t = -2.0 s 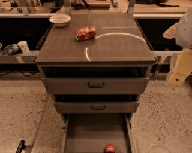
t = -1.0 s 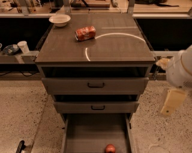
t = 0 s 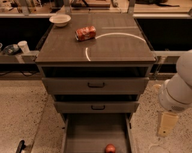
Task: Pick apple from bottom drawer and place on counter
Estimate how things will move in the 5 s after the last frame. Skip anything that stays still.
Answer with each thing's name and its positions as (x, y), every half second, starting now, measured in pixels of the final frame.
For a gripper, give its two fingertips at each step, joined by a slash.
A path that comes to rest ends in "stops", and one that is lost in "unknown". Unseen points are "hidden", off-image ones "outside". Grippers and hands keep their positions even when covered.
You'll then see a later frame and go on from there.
robot gripper with yellow fingers: (154, 86)/(161, 136) (143, 90)/(155, 132) (136, 102)/(152, 137) (136, 104)/(153, 139) (131, 109)/(149, 142) (124, 117)/(144, 147) (117, 125)/(139, 152) (117, 124)/(138, 151) (116, 123)/(133, 152) (109, 126)/(128, 151) (104, 128)/(122, 150)

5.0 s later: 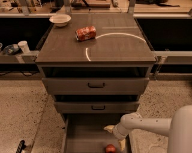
robot gripper with yellow fingers: (104, 128)/(122, 150) (101, 130)/(122, 150) (99, 133)/(122, 149) (97, 137)/(122, 148) (96, 142)/(121, 146) (97, 143)/(123, 146) (97, 145)/(124, 148) (98, 145)/(123, 148) (97, 146)/(122, 149) (97, 146)/(121, 149) (97, 148)/(122, 150)

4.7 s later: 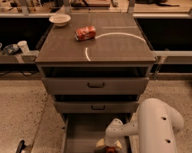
red apple: (110, 149) (110, 149) (110, 149) (110, 149) (111, 148) (112, 146) (112, 144) (114, 137) (114, 132) (116, 127) (123, 111)
robot gripper with yellow fingers: (97, 146)/(121, 149) (97, 148)/(122, 150) (100, 150)/(120, 151) (103, 150)/(118, 151) (104, 149)/(118, 149) (105, 146)/(119, 147) (106, 144)/(119, 144) (106, 138)/(121, 137) (106, 134)/(121, 131) (107, 130)/(123, 127) (113, 114)/(131, 112)

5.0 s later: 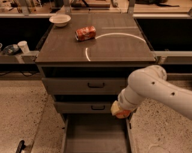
red apple: (123, 111) (129, 96) (129, 90) (123, 81) (109, 61) (103, 48) (100, 41) (100, 38) stops
robot gripper with yellow fingers: (113, 114)/(131, 112) (118, 97)/(138, 97) (118, 91)/(138, 91) (112, 82)/(133, 82) (98, 62)/(119, 62) (92, 49)/(112, 51) (91, 39)/(109, 45) (92, 35)/(109, 43) (93, 35)/(109, 42) (89, 32)/(111, 43) (85, 28)/(113, 44)

